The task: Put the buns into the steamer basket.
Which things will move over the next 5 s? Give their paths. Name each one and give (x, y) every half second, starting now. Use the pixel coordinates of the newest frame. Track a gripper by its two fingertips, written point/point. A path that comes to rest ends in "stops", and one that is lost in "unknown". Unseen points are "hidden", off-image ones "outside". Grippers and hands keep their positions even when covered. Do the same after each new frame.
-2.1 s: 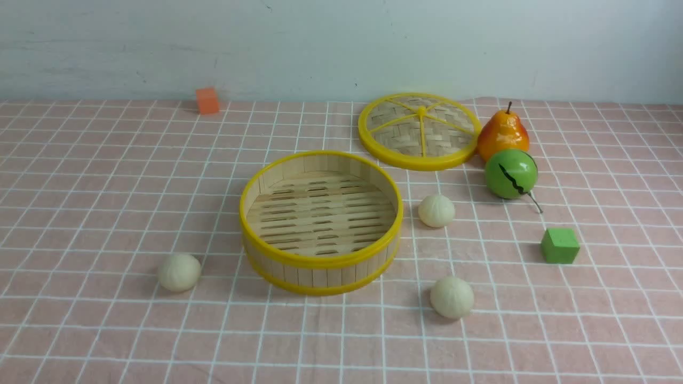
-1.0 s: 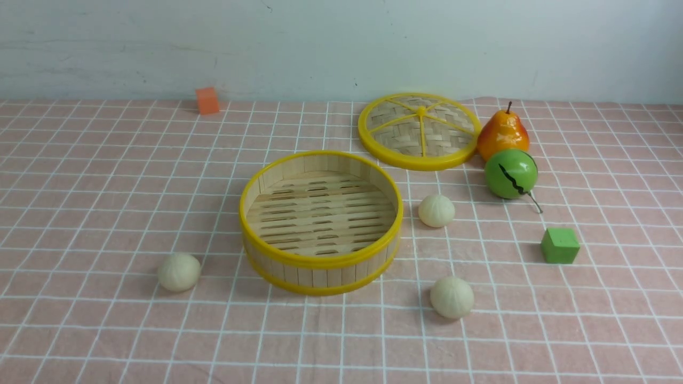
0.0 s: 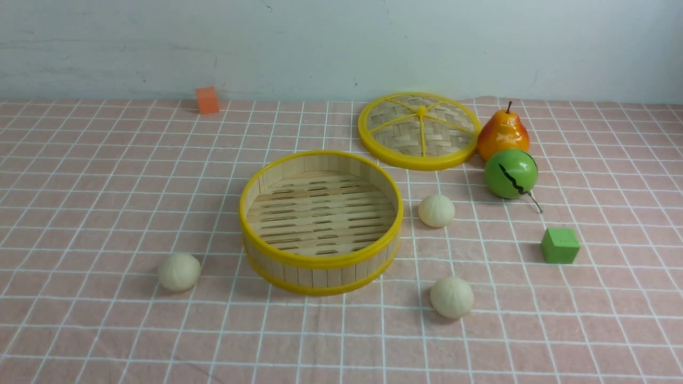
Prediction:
white bun: (179, 272) (179, 272) (179, 272) (178, 266) (204, 236) (283, 182) (280, 212) stops
white bun: (451, 298) (451, 298) (451, 298) (451, 298) (451, 298) (451, 298) (451, 298) (452, 296) (420, 245) (364, 186) (348, 220)
robot's left gripper: outside outside (161, 241)/(161, 241) (158, 255)/(188, 256) (199, 206)/(199, 206) (284, 200)/(287, 201) (255, 120)/(297, 123) (101, 179)/(101, 179) outside (16, 279)/(16, 279) (16, 284)/(16, 284)
robot's right gripper: outside outside (617, 329)/(618, 328) (599, 321)/(602, 320) (594, 313)/(597, 312) (584, 315)/(589, 313) (516, 309)/(526, 304) (438, 282)/(460, 267) (440, 212)/(441, 211) (346, 207)/(348, 205) (348, 166)/(378, 139)

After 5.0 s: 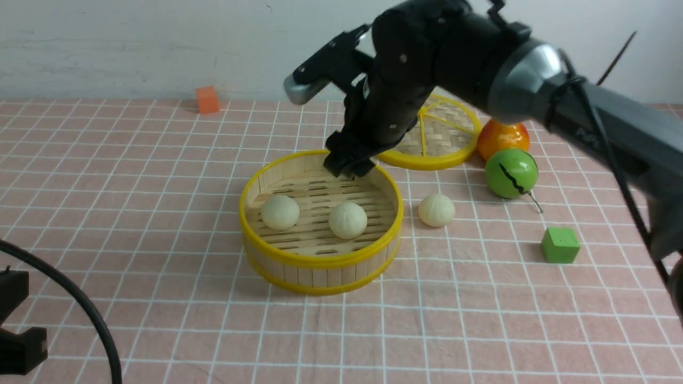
white bun: (435, 210) (436, 211) (437, 212) (366, 195) (323, 185) hidden (315, 198) stops
robot's left gripper: (16, 284)/(16, 284) (16, 284)/(16, 284) (17, 284)/(17, 284) (21, 279)/(21, 279) (25, 282)/(27, 282) (26, 283)/(30, 283) (26, 282)/(32, 283) (26, 282)/(32, 283) (26, 282)/(32, 283) (25, 282)/(34, 283) (28, 284)/(39, 285)
robot's right gripper: (348, 166)/(378, 139) (434, 208)/(459, 197) (431, 212)/(441, 207) (344, 127)/(345, 125) (318, 186)/(323, 182) (310, 188)/(341, 164) outside (537, 260)/(537, 260) outside outside outside

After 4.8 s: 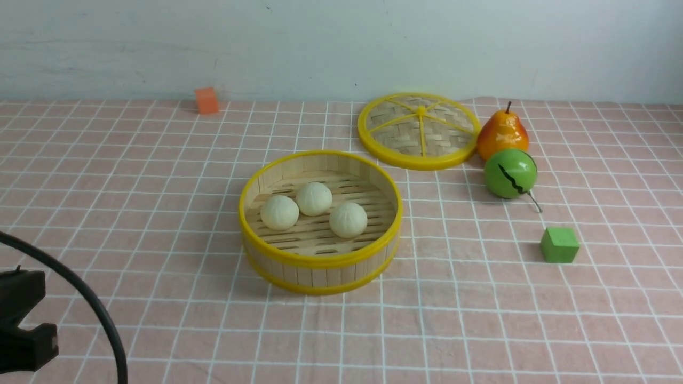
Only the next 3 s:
robot's left gripper: (27, 283)/(37, 284) (27, 284)/(39, 285) outside outside stops

